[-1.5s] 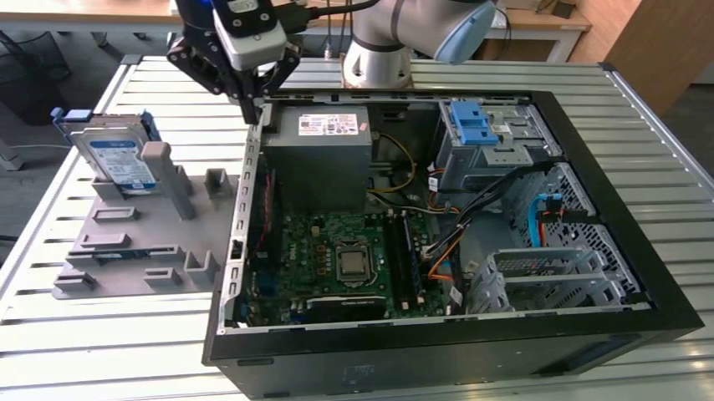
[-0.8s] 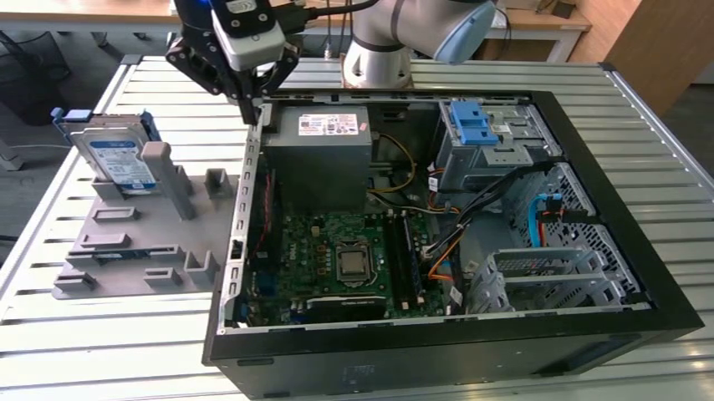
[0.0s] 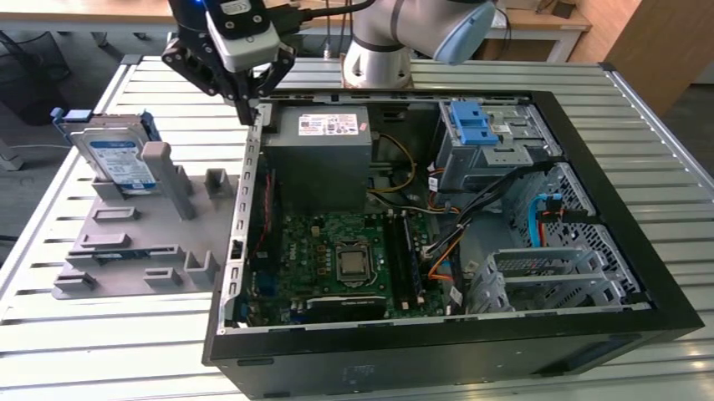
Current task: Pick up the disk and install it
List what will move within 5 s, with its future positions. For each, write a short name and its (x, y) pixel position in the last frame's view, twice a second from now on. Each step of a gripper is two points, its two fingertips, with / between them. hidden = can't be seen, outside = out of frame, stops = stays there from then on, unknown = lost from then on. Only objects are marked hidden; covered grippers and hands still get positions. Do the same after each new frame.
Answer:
gripper: (253, 124)/(252, 124) (249, 124)/(249, 124) (246, 124)/(245, 124) (244, 124)/(243, 124) (243, 124)/(242, 124) (241, 125)/(240, 125) (238, 125)/(237, 125) (228, 125)/(227, 125) (218, 122)/(217, 122) stops

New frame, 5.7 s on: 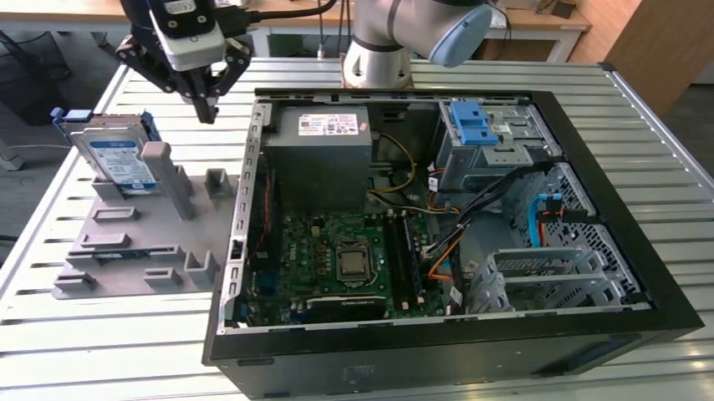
gripper: (213, 122)/(212, 122) (207, 122)/(206, 122) (201, 122)/(200, 122) (188, 120)/(187, 120) (177, 118)/(176, 118) (174, 118)/(173, 118) (173, 118)/(172, 118) (172, 118)/(172, 118) (172, 118)/(171, 118) (170, 118)/(169, 118) (164, 118)/(163, 118)

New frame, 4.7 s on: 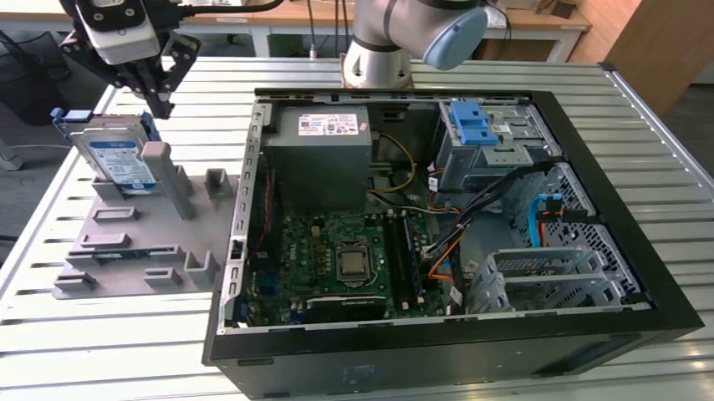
gripper: (168, 118)/(167, 118) (161, 118)/(160, 118) (154, 118)/(153, 118) (141, 118)/(140, 118) (128, 113)/(127, 113) (124, 111)/(123, 111) (124, 111)/(123, 111) (124, 111)/(123, 111) (121, 111)/(120, 111) (105, 110)/(104, 110) (90, 108)/(89, 108)

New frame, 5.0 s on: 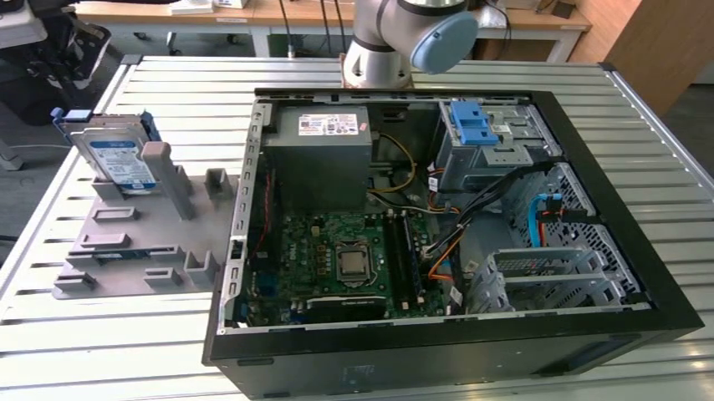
gripper: (90, 108)/(89, 108) (82, 107)/(81, 107) (78, 107)/(78, 107) stops

